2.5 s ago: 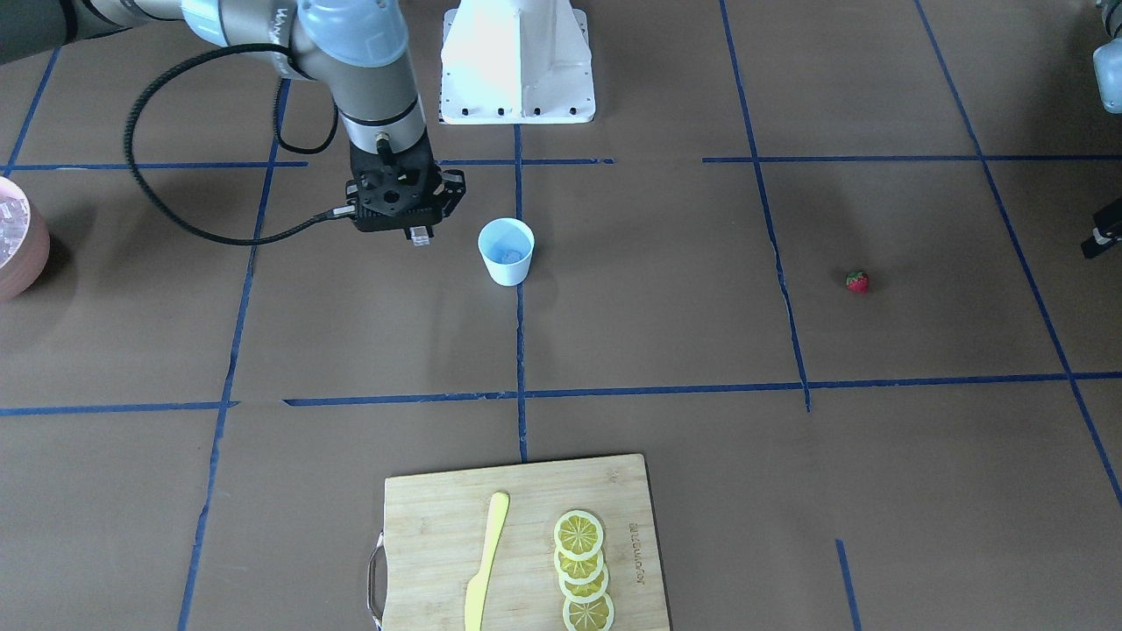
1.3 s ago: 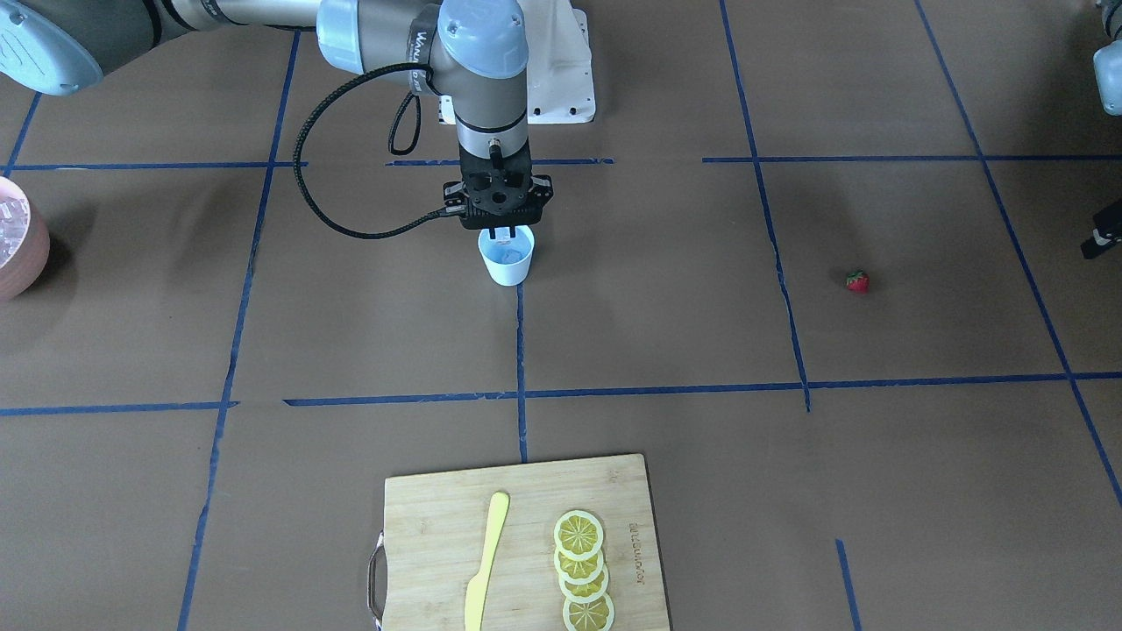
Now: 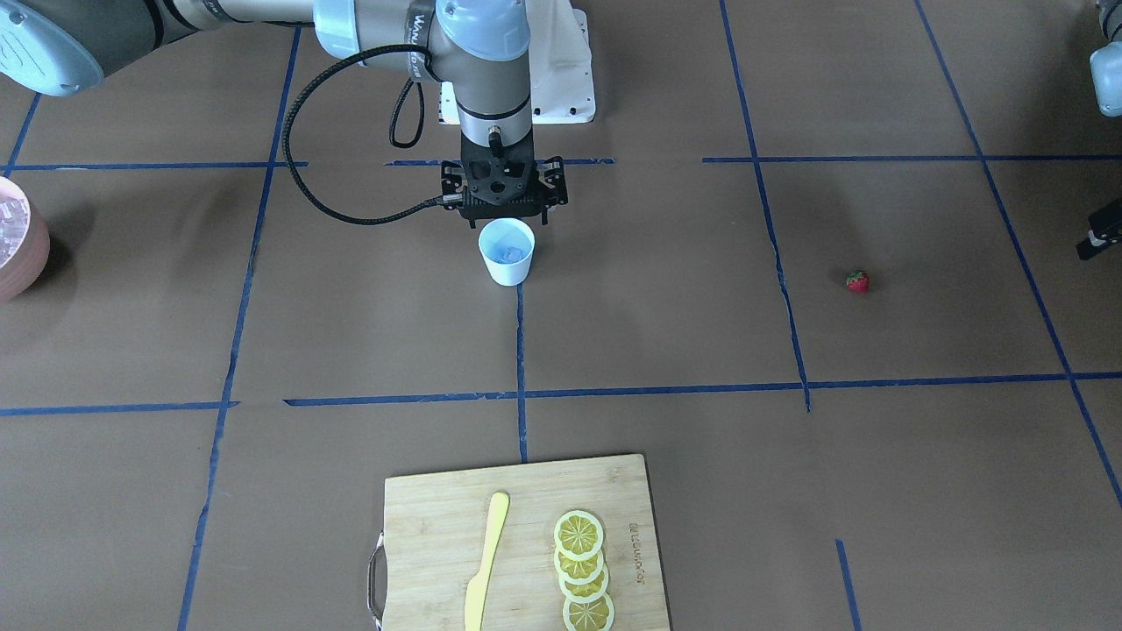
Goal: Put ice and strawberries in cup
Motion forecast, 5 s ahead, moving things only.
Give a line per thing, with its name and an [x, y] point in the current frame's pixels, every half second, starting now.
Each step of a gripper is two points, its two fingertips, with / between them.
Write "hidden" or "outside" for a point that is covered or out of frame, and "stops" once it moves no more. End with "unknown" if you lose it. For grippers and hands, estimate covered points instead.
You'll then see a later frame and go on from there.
red strawberry: [857, 280] [857, 280] [857, 280] [857, 280] [857, 280] [860, 281] [864, 282] [828, 247] [770, 209] [634, 197] [543, 209]
robot's left gripper: outside/[1083, 254] [1087, 270]/[1021, 264] [979, 261]/[919, 262] [912, 264]/[855, 271] [895, 282]/[842, 288] [889, 283]/[840, 288] [873, 286]/[850, 289] [857, 251]/[837, 254] [777, 210]/[755, 214] [629, 190]/[607, 193] [542, 214]/[520, 217]
robot's right gripper: [543, 224]/[478, 227] [478, 231]/[405, 235] [287, 254]/[203, 269] [139, 264]/[48, 287] [120, 264]/[28, 286] [112, 263]/[20, 285] [111, 262]/[18, 283] [102, 255]/[9, 277] [38, 239]/outside outside outside

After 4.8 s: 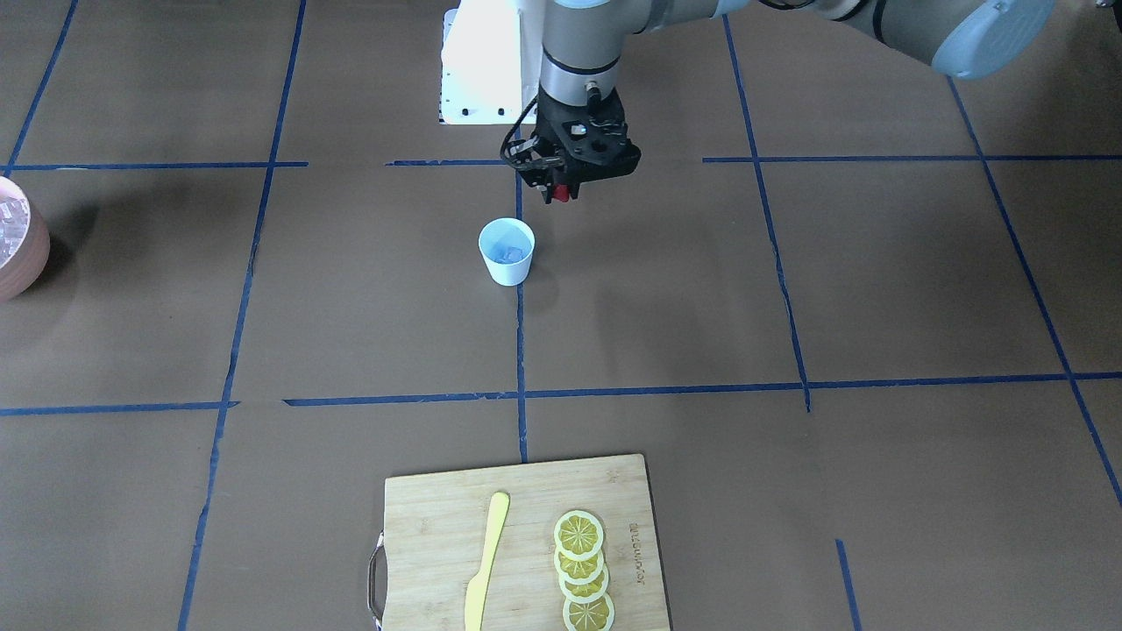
red strawberry: [561, 191] [522, 230] [512, 238] [512, 244] [515, 251] stops
robot's left gripper: [570, 197]/[548, 201] [528, 234]/[507, 238] [519, 240]/[498, 243] [529, 233]/[486, 239] [539, 224]/[476, 233] [613, 240]/[545, 244] [764, 280]/[691, 278] [918, 304]/[841, 294] [1105, 306]/[1021, 291] outside outside

